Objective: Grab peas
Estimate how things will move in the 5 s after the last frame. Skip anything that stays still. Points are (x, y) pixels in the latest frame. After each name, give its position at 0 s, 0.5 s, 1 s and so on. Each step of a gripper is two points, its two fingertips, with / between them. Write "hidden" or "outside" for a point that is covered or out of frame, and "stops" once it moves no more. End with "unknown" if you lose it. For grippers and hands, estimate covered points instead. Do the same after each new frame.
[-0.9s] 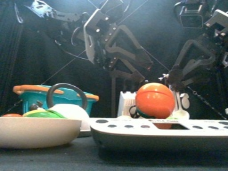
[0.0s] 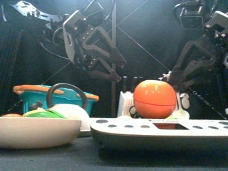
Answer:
teal basket with orange handles: (56, 106) (56, 106) (56, 106) (56, 106) (51, 106) (47, 106) (45, 105) (45, 105) (47, 105) stops
left gripper: (124, 66)/(119, 81) (102, 52)/(99, 69) (73, 75)/(69, 75) (56, 86)/(46, 89) (44, 103)/(32, 103) (38, 113)/(22, 111) (36, 117)/(19, 114) (38, 121)/(22, 119) (40, 117)/(26, 115) (40, 114)/(27, 112) (41, 114)/(28, 112)
right gripper: (170, 84)/(175, 92) (170, 84)/(175, 92) (169, 84)/(174, 92) (166, 82)/(172, 91) (163, 82)/(169, 91) (162, 84)/(169, 93) stops

